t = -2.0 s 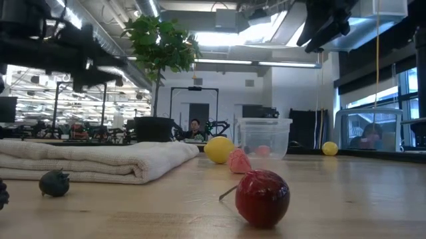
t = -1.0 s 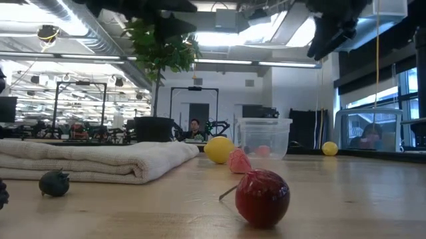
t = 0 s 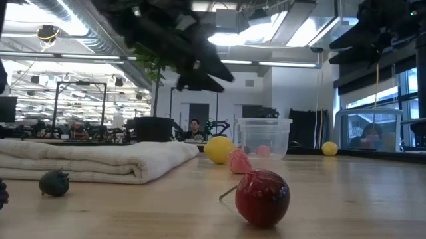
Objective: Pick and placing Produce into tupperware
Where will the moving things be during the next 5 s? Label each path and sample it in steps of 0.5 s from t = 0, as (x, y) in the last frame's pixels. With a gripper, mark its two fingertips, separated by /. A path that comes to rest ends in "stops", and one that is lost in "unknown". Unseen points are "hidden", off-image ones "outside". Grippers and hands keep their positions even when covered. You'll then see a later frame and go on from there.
pink strawberry: hidden hidden hidden hidden hidden hidden (258, 114) (258, 114) (260, 114) (258, 127) (256, 139)
robot's left gripper: (226, 90)/(235, 81) (228, 117)/(240, 114) (227, 126)/(240, 126) (233, 143)/(247, 145) (229, 153)/(240, 156) (232, 153)/(238, 155) (250, 130)/(252, 129) (257, 93)/(259, 92) (258, 114)/(264, 113) (256, 114)/(269, 109) (246, 69)/(254, 59)
robot's right gripper: (329, 49)/(328, 63) (331, 53)/(330, 66) (332, 56)/(331, 68) (332, 57)/(332, 70) (333, 58)/(332, 70) (335, 62)/(334, 73) stops

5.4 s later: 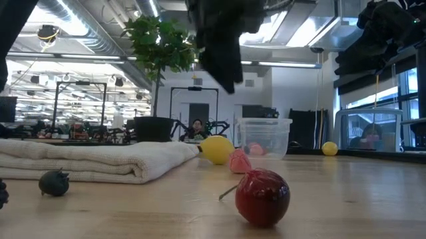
yellow lemon: (217, 150) (216, 149) (214, 149) (207, 149) (204, 150) (201, 150) (201, 150) (224, 119) (258, 74) (262, 122) (269, 136)
robot's left gripper: (229, 96)/(236, 86) (214, 128)/(218, 131) (222, 134)/(225, 137) (216, 143)/(219, 145) (208, 149)/(207, 153) (204, 153)/(203, 158) (204, 153)/(203, 158) (229, 122)/(234, 124) (257, 79)/(268, 76) (257, 125)/(269, 125) (258, 122)/(271, 122)

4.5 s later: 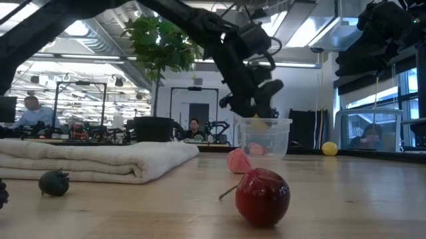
yellow lemon: (262, 122) (269, 136) (276, 147) stops
pink strawberry: (239, 161) (239, 161) (239, 161) (239, 161) (239, 161) (239, 161) (240, 161) (250, 118) (259, 101) (260, 121) (261, 139)
robot's left gripper: (257, 125)/(269, 125) (258, 122)/(271, 122) (274, 35)/(283, 24) (247, 68)/(254, 59) (248, 136)/(248, 134) (240, 163)/(238, 165) (236, 170)/(234, 172) (246, 111)/(248, 110) (264, 99)/(268, 98) (260, 123)/(267, 121) (274, 97)/(287, 88)
robot's right gripper: (335, 64)/(335, 76) (336, 64)/(335, 76) (336, 64)/(335, 76) (335, 64)/(335, 75) (336, 64)/(335, 76) (337, 66)/(336, 78) (337, 66)/(336, 78) (337, 66)/(336, 78) (337, 66)/(336, 77) (337, 66)/(336, 77) (328, 49)/(328, 63)

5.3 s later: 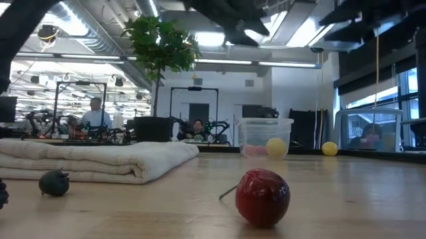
robot's left gripper: (259, 43)/(269, 32) (219, 25)/(226, 14) (180, 53)/(186, 42) (177, 59)/(183, 48) (179, 55)/(184, 44) (179, 55)/(185, 43) (180, 54)/(185, 42) (183, 46)/(186, 32) (182, 30)/(183, 13) (180, 24)/(182, 7) (180, 25)/(182, 7)
robot's right gripper: (317, 26)/(322, 40) (309, 56)/(324, 59) (303, 100)/(318, 102) (301, 116)/(314, 117) (300, 125)/(314, 126) (295, 123)/(310, 127) (296, 126)/(316, 127) (303, 128)/(329, 127) (301, 129)/(328, 130) (314, 127)/(340, 129) (317, 141)/(343, 141)

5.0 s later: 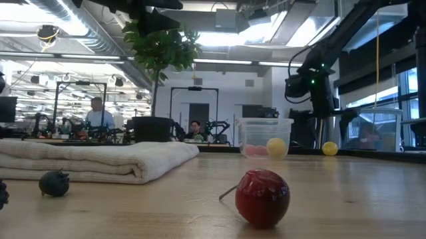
yellow lemon: (329, 149) (329, 149) (329, 149) (329, 149) (329, 149) (329, 149) (327, 149) (325, 149) (321, 148) (305, 120) (287, 104)
robot's left gripper: (180, 25)/(182, 7) (180, 25)/(182, 7) (180, 24)/(182, 8) (179, 27)/(179, 16) (176, 36)/(176, 26) (176, 37)/(176, 27) (175, 38)/(175, 28) stops
robot's right gripper: (317, 141)/(343, 141) (320, 151)/(346, 149) (319, 150)/(346, 149) (316, 150)/(342, 150) (313, 149)/(339, 150) (319, 155)/(345, 154) (316, 156)/(338, 155) (320, 156)/(334, 155) (318, 157)/(332, 155) (306, 131)/(317, 129) (259, 96)/(265, 99)

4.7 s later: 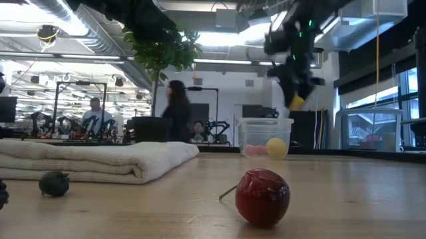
yellow lemon: (296, 102) (280, 106) (265, 109) (260, 122) (264, 142) (266, 146) stops
robot's left gripper: (174, 40)/(175, 27) (174, 39)/(176, 23) (175, 34)/(175, 16) (175, 34)/(175, 16) (175, 34)/(175, 16) (175, 32)/(174, 14) (176, 31)/(174, 14) (172, 38)/(170, 21) stops
robot's right gripper: (287, 108)/(297, 110) (253, 114)/(257, 115) (258, 131)/(260, 129) (256, 108)/(257, 108) (266, 98)/(266, 101) (348, 36)/(337, 55) outside outside outside outside outside

